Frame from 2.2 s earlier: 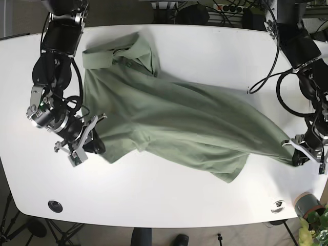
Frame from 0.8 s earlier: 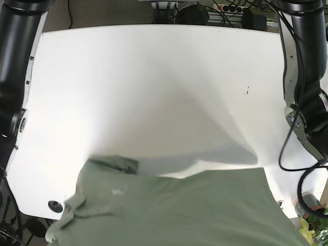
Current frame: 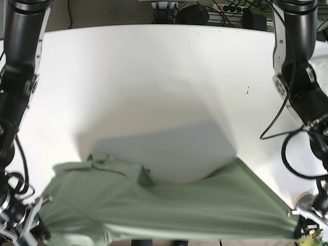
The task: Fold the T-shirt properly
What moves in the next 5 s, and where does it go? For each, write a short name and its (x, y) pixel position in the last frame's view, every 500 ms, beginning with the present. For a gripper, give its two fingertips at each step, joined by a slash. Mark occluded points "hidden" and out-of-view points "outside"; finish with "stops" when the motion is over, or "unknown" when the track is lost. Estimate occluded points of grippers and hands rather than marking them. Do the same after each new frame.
green T-shirt: (164, 205) (159, 159) (166, 145) (173, 130) (175, 117) (174, 106) (173, 107) (173, 112) (173, 116) (172, 120) (172, 121)
robot's left gripper: (298, 236)/(297, 237) (279, 185)/(278, 185) (280, 134)/(279, 134) (295, 91)/(295, 91) (295, 66)/(295, 65) (287, 42)/(287, 41) (289, 59)/(289, 59) (293, 85)/(292, 85) (287, 109)/(287, 109) (288, 114)/(288, 114) (282, 123)/(277, 122)
robot's right gripper: (48, 233)/(48, 233) (61, 167)/(61, 168) (84, 116)/(83, 117) (92, 86)/(91, 87) (93, 63)/(93, 63) (88, 53)/(87, 53) (92, 58)/(91, 58) (89, 86)/(88, 86) (90, 108)/(89, 108) (97, 118)/(96, 118) (101, 125)/(91, 126)

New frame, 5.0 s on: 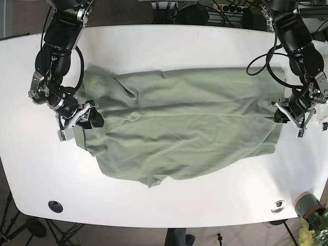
green T-shirt: (172, 121) (172, 121) (172, 121) (172, 121) (172, 121) (172, 121) (172, 119) (173, 115) (174, 111) (178, 101) (183, 86)
robot's left gripper: (282, 123)/(277, 122) (292, 119)/(277, 115) (291, 103)/(275, 98) (286, 94)/(270, 91) (283, 88)/(267, 86) (292, 87)/(277, 85) (283, 89)/(268, 86) (273, 87)/(273, 87) (271, 75)/(270, 74) (288, 65)/(287, 64) (293, 59)/(292, 59)
robot's right gripper: (101, 125)/(91, 126) (92, 106)/(72, 112) (95, 88)/(76, 93) (94, 85)/(76, 88) (93, 84)/(81, 86) (96, 83)/(85, 84) (97, 83)/(85, 84) (93, 83)/(89, 83) (90, 74)/(89, 74) (93, 50)/(92, 51) (90, 43)/(89, 43)

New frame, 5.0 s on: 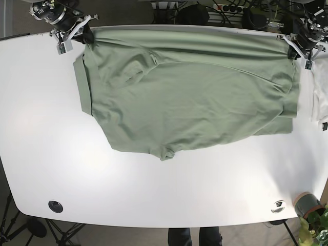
robot's left gripper: (293, 59)/(292, 59) (299, 61)/(288, 58) (304, 79)/(292, 75) (306, 112)/(294, 110) (300, 130)/(287, 129) (293, 137)/(282, 137) (291, 139)/(279, 140) (296, 139)/(285, 140) (302, 136)/(286, 137) (302, 132)/(288, 134) (296, 129)/(282, 133)
robot's right gripper: (90, 43)/(89, 43) (97, 41)/(86, 43) (96, 57)/(82, 61) (89, 99)/(74, 103) (89, 129)/(74, 133) (103, 150)/(90, 153) (113, 151)/(101, 152) (124, 146)/(113, 147) (131, 146)/(119, 147) (128, 144)/(127, 144) (128, 144)/(127, 144)

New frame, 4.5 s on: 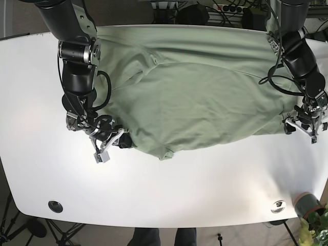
green T-shirt: (184, 85) (184, 85) (185, 86) (185, 87) (187, 92) (188, 91) (186, 80) (184, 71) (184, 67) stops
robot's left gripper: (302, 132)/(288, 134) (296, 129)/(282, 133) (283, 133)/(282, 133) (292, 142)/(291, 142) (299, 143)/(298, 143) (299, 138)/(298, 138) (302, 113)/(301, 113) (306, 90)/(305, 90) (305, 82)/(304, 82) (305, 84)/(291, 81) (286, 91)/(273, 87)
robot's right gripper: (128, 144)/(127, 144) (128, 144)/(127, 144) (128, 144)/(127, 145) (124, 152)/(123, 152) (114, 159)/(112, 159) (107, 153)/(106, 154) (95, 131)/(94, 131) (97, 102)/(96, 103) (98, 83)/(97, 83) (100, 82)/(82, 88) (115, 90)/(99, 97)

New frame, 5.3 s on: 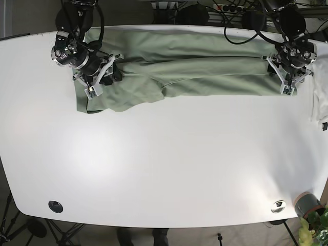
green T-shirt: (182, 66) (176, 85) (168, 105) stops
robot's left gripper: (285, 80)/(271, 76) (278, 93)/(266, 91) (269, 103)/(256, 102) stops
robot's right gripper: (119, 81)/(110, 84) (112, 100)/(105, 102) (94, 116)/(86, 116) (95, 134)/(78, 136) (103, 133)/(87, 134) (94, 132)/(93, 132) (95, 125)/(94, 125) (91, 120)/(91, 120) (87, 112)/(85, 113) (99, 111)/(85, 115) (123, 104)/(110, 108)

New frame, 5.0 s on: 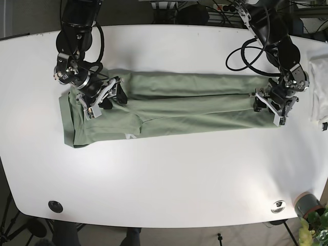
green T-shirt: (168, 105) (168, 105) (168, 105) (168, 105) (168, 105) (168, 104) (164, 104) (157, 105) (150, 105) (143, 105) (139, 105)
robot's left gripper: (269, 106)/(256, 104) (281, 113)/(266, 111) (291, 109)/(274, 110) (285, 101)/(271, 104) (279, 102)/(266, 105) (271, 101)/(270, 102) (266, 111)/(264, 111) (229, 110)/(227, 109) (200, 107)/(198, 106) (189, 112)/(187, 111) (177, 111)/(173, 109)

